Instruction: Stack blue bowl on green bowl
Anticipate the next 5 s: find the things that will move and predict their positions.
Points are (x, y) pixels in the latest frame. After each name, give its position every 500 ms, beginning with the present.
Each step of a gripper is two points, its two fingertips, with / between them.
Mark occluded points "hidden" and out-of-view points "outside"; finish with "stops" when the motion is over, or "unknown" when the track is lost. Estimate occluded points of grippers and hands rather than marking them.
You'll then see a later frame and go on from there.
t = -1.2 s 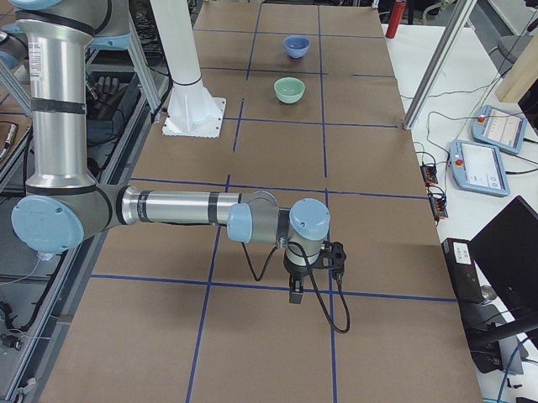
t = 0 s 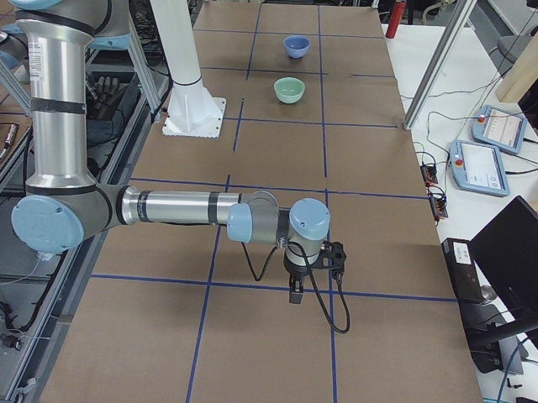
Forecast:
blue bowl: (296, 46) (296, 46) (296, 46) (296, 47) (297, 46) (300, 43) (294, 61) (290, 73) (291, 78) (292, 83) (291, 85)
left gripper: outside outside outside (296, 40)/(295, 37) (296, 38)/(296, 36) (297, 35)/(297, 33) (289, 52)/(288, 50) (285, 64)/(284, 62) (286, 69)/(285, 67) (286, 74)/(286, 72) (287, 75)/(286, 73)

